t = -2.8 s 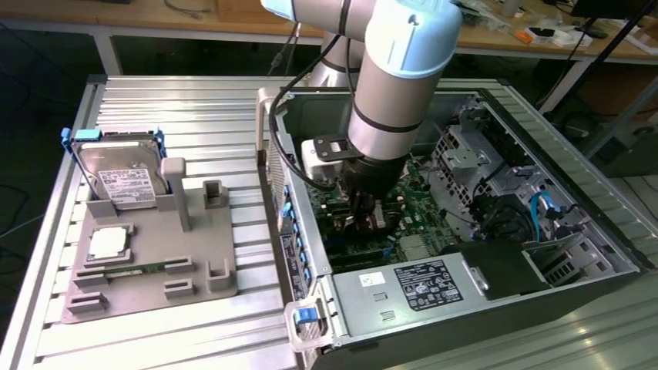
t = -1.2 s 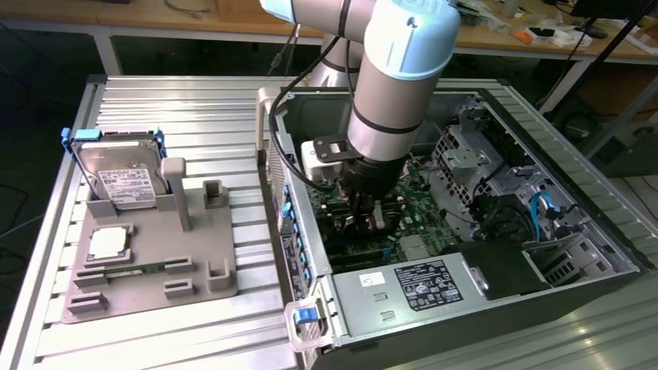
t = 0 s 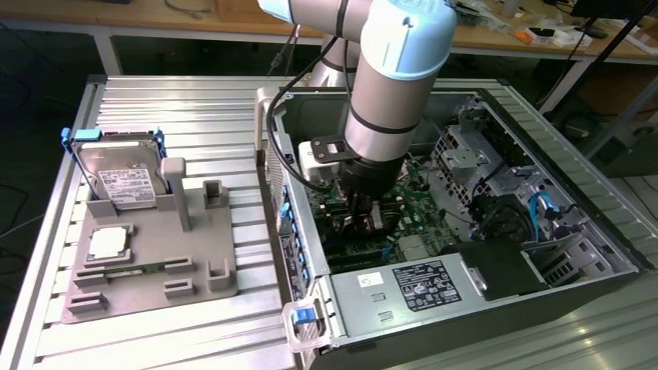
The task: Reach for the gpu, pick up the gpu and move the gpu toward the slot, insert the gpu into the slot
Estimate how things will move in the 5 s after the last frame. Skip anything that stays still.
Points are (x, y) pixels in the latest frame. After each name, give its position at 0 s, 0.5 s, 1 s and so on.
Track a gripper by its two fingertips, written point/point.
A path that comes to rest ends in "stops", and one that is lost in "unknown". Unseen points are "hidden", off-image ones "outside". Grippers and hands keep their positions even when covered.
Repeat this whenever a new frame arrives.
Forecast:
gripper: (350, 222)/(353, 231) (349, 222)/(352, 231) (349, 222)/(352, 231) (349, 220)/(353, 232) (350, 216)/(354, 228) (351, 213)/(356, 225) (352, 210)/(356, 223) (353, 206)/(358, 219) (354, 204)/(359, 217) (355, 208)/(357, 213) (356, 210)/(356, 210)

